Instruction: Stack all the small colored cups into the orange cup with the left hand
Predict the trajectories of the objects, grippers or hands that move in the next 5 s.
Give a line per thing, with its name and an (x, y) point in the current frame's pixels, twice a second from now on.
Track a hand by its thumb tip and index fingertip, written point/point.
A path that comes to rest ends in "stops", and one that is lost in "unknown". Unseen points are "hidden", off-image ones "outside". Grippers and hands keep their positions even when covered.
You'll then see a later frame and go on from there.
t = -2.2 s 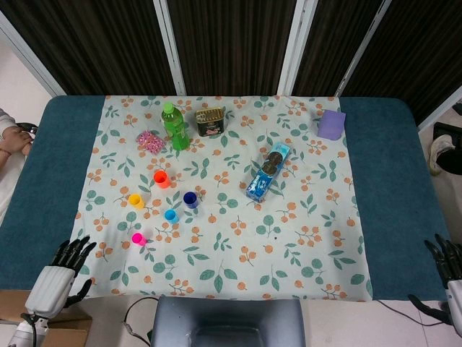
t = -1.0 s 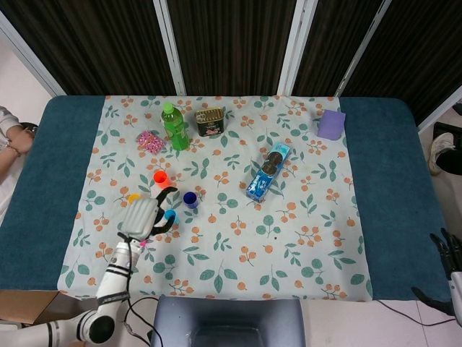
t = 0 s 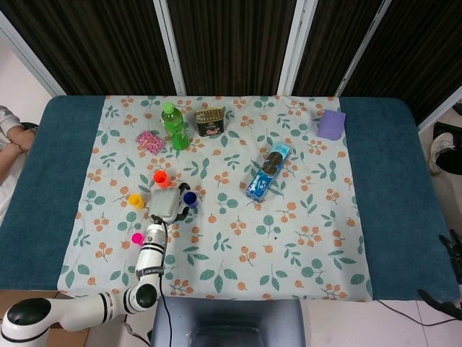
dark blue cup: (191, 200) (192, 200) (182, 183) (160, 171) (158, 176) stops
yellow cup: (136, 201) (136, 201) (136, 201) (136, 201) (136, 201) (136, 201) (136, 201) (136, 201) (139, 190) (149, 171) (154, 174)
left robot hand: (187, 207)/(189, 189) (190, 207)/(191, 192) (179, 189)/(180, 175) (158, 178)/(157, 163) (156, 182)/(154, 168) (155, 192)/(152, 159) (141, 210)/(141, 183) (138, 209)/(138, 194) (142, 197)/(141, 184) (152, 177)/(151, 164) (158, 181)/(158, 168)

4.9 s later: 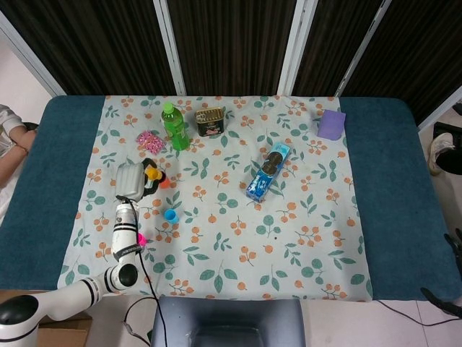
light blue cup: (171, 216) (171, 216) (171, 216) (171, 216) (171, 216) (167, 202) (160, 179) (155, 171) (157, 176) stops
left robot hand: (157, 180)/(156, 167) (163, 186)/(164, 171) (176, 202)/(175, 166) (176, 230)/(183, 202) (172, 225)/(177, 207) (169, 209)/(171, 196) (163, 185)/(164, 174) (158, 176)/(157, 164) (161, 181)/(161, 170) (167, 186)/(165, 151) (152, 240)/(157, 201)
right robot hand: (421, 288)/(445, 234) (422, 288)/(445, 234) (419, 291)/(441, 235) (418, 291)/(439, 236) (418, 291)/(440, 236) (419, 291)/(442, 235) (421, 291)/(444, 235) (422, 289)/(445, 234) (422, 289)/(446, 234) (421, 289)/(444, 234) (414, 291)/(434, 236)

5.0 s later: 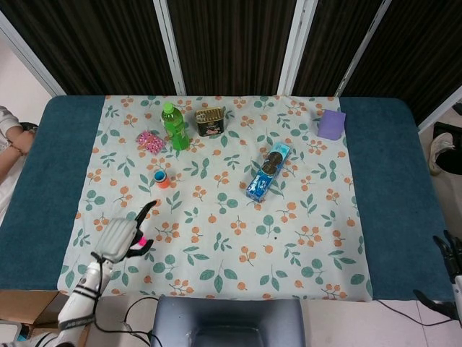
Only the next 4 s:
pink cup: (139, 239) (139, 239) (139, 239) (138, 237) (142, 212) (149, 177) (155, 173) (159, 175) (160, 176)
left robot hand: (152, 240)/(157, 201) (138, 256)/(142, 226) (138, 247)/(141, 229) (139, 243)/(142, 230) (143, 218)/(144, 205) (151, 183)/(151, 170) (156, 179)/(155, 166) (160, 188)/(159, 167) (157, 210)/(157, 173)
right robot hand: (414, 291)/(434, 236) (412, 292)/(431, 237) (413, 291)/(432, 237) (414, 291)/(433, 236) (415, 291)/(435, 236) (418, 289)/(439, 234) (420, 288)/(443, 233) (420, 289)/(443, 233) (420, 291)/(442, 236)

